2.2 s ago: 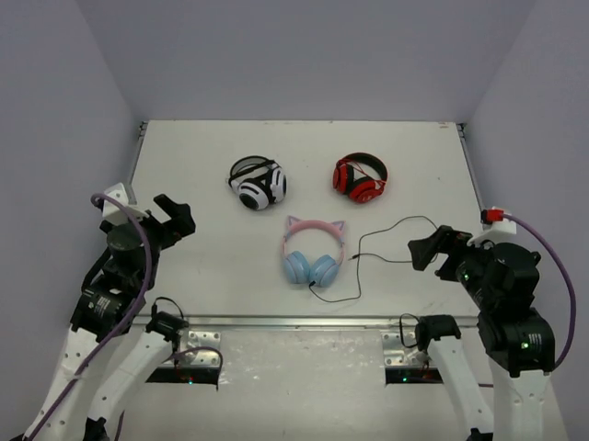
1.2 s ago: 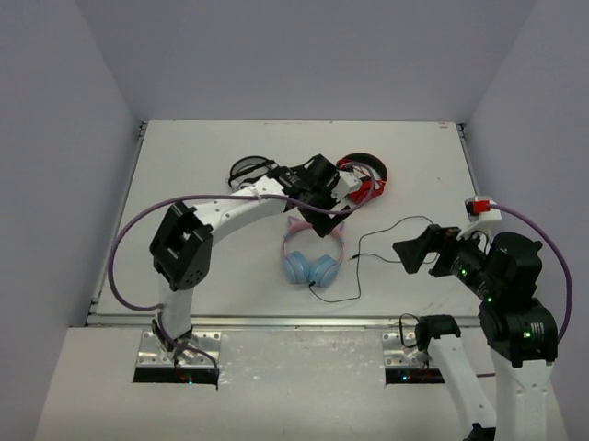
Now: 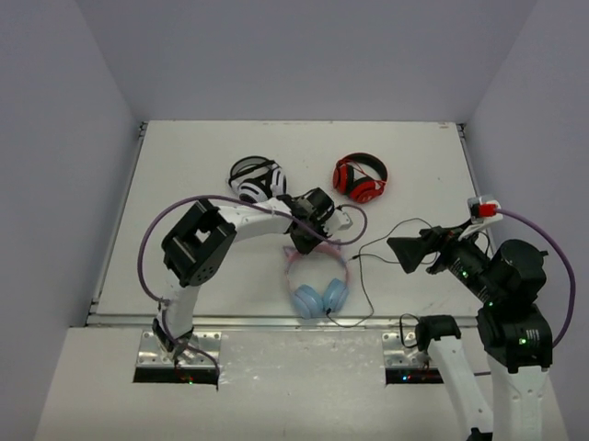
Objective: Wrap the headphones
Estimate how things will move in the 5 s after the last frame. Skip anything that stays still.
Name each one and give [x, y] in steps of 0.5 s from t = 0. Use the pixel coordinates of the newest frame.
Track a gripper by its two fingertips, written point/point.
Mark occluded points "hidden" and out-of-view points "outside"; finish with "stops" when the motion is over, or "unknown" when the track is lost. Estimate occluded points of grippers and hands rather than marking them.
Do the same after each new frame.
pink and blue cat-ear headphones with black cable: [318, 281] [304, 229] [275, 189] [246, 166] [233, 158] [231, 154] [262, 189] [307, 244] [321, 260] [320, 241] [315, 204]
robot's left gripper: [306, 250]/[307, 252] [274, 215]/[278, 217] [198, 168]/[203, 167] [187, 165]/[192, 165] [172, 161]/[177, 160] [182, 161]/[187, 161] [202, 169]/[206, 170] [290, 228]/[292, 231] [296, 225]/[298, 227] [286, 206]/[290, 209] [267, 173]/[271, 174]
robot's right gripper: [390, 237]/[420, 229] [378, 239]/[405, 230] [350, 227]/[362, 204] [311, 236]/[319, 214] [315, 237]/[330, 212] [306, 209]/[312, 200] [359, 199]/[359, 198] [357, 189]/[358, 189] [349, 206]/[350, 205] [332, 210]/[333, 209] [302, 194]/[303, 189]

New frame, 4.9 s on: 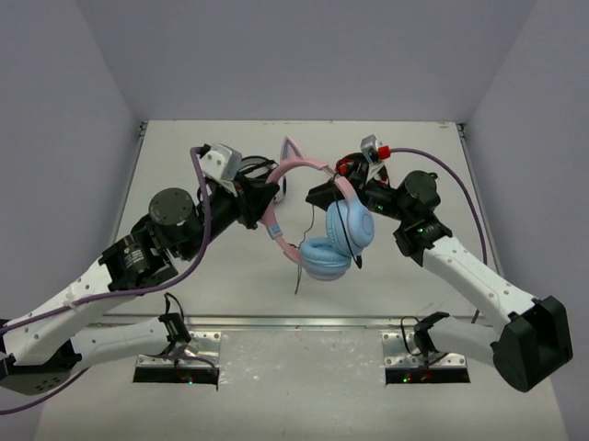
pink and blue cat-ear headphones with black cable: [318, 218] [300, 148] [296, 123] [276, 98] [280, 111] [271, 156] [268, 170] [269, 180] [287, 210] [299, 220] [303, 213]
robot's left gripper: [273, 182]/[277, 184] [246, 133]/[250, 133] [239, 124]/[243, 123] [216, 112]/[220, 110] [221, 120]/[225, 117] [219, 164]/[224, 162] [213, 178]/[217, 176] [221, 189]/[225, 188] [241, 207]/[245, 207] [259, 211]/[263, 211] [257, 206]/[260, 207]
robot's right gripper: [307, 196]/[309, 191] [290, 199]/[290, 195] [288, 197]/[288, 197] [282, 237]/[282, 236] [272, 243]/[272, 242] [277, 241]/[277, 240] [282, 235]/[282, 233] [288, 205]/[287, 204] [318, 177]/[319, 176] [327, 157]/[327, 156] [323, 157]/[324, 156]

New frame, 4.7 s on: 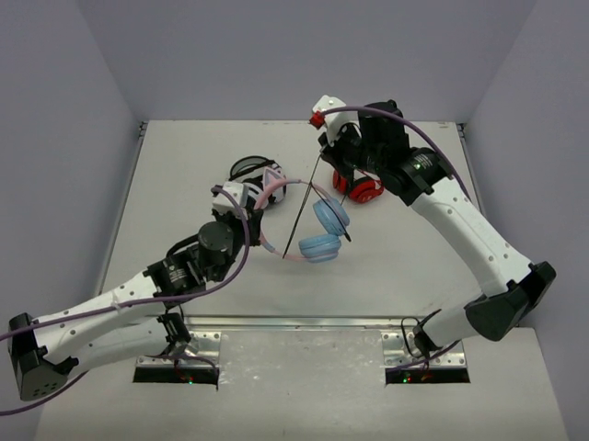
pink and blue cat-ear headphones with black cable: [303, 221] [303, 207] [303, 189] [297, 149] [276, 122] [278, 122] [284, 152] [297, 218] [307, 239] [310, 249] [308, 247]
robot's left gripper: [259, 210]/[262, 211] [249, 192]/[253, 193] [246, 159]/[251, 161] [232, 129]/[238, 129] [213, 121]/[218, 120] [218, 93]/[224, 90] [232, 149]/[237, 148] [258, 209]/[262, 210] [270, 223]/[273, 224] [265, 235]/[269, 236] [264, 228]/[268, 229]
robot's right gripper: [324, 153]/[325, 153] [327, 161]/[327, 160] [304, 168]/[308, 161] [289, 186]/[290, 182] [284, 204]/[284, 203] [258, 231]/[258, 231] [268, 228]/[268, 227] [307, 216]/[308, 215] [316, 208]/[316, 208] [325, 196]/[325, 195] [329, 197]/[329, 195]

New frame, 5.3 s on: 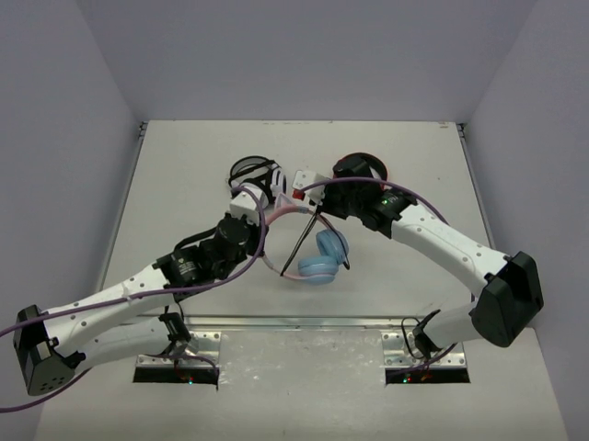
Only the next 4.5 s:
pink and blue cat-ear headphones with black cable: [308, 244] [309, 241] [313, 231] [314, 237] [313, 249] [313, 264] stops
robot's left gripper: [264, 227]/[268, 228] [269, 214]/[273, 216] [277, 201]/[280, 203] [291, 201]/[294, 203] [308, 220]/[309, 222] [309, 228]/[310, 230] [307, 231]/[311, 236] [302, 218]/[309, 226] [219, 158]/[256, 158] [118, 219]/[156, 197]
robot's right gripper: [326, 201]/[328, 197] [331, 202]/[338, 190] [349, 194]/[363, 180] [402, 185]/[434, 192] [395, 187]/[423, 195] [383, 202]/[407, 207] [382, 202]/[406, 206] [382, 202]/[406, 206] [378, 205]/[411, 204] [424, 223]/[466, 226]

